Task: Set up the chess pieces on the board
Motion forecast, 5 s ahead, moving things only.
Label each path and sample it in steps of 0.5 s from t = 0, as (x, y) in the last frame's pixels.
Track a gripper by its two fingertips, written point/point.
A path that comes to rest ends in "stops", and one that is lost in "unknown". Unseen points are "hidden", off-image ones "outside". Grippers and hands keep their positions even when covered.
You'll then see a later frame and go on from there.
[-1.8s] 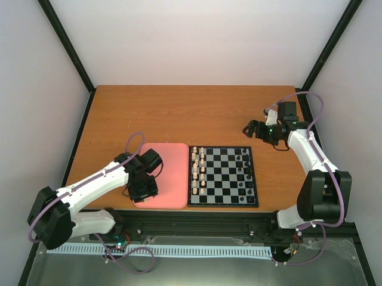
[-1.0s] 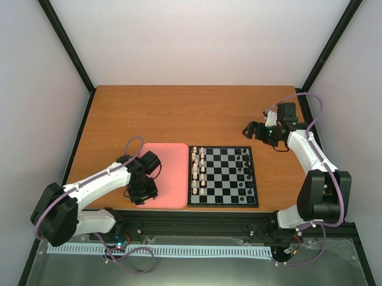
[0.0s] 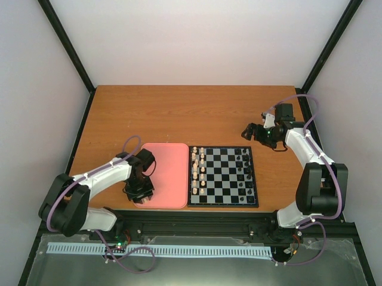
white chess pawn: (146, 199) (146, 199) (156, 193) (195, 197) hidden hidden hidden (202, 199) stops
robot's left gripper: (143, 202)/(150, 199) (146, 201)/(149, 199) (152, 195)/(154, 194) (201, 194)/(203, 195) (203, 200)/(205, 201) (202, 199)/(204, 200) (202, 199)/(204, 200) (202, 198)/(204, 199) (200, 197)/(208, 200) (204, 190)/(214, 195) (150, 181)/(163, 178)

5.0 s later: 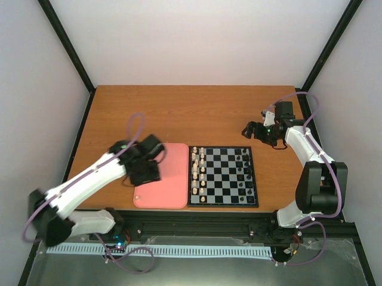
robot's left gripper: (146, 182)/(158, 179) (134, 201)/(146, 194) (137, 202)/(147, 196) (137, 204)/(144, 199) (141, 199)/(143, 198) (154, 191)/(157, 190) (183, 203)/(185, 203) (194, 203)/(196, 203) (196, 201)/(199, 201) (194, 203)/(197, 203) (191, 202)/(199, 203)

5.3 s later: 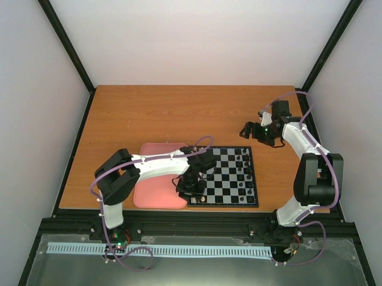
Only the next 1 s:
robot's left gripper: (189, 201)/(198, 202) (185, 188)/(208, 192) (151, 136)/(175, 131)
robot's right gripper: (240, 134)/(258, 140) (241, 133)/(258, 140) (241, 127)/(260, 133)

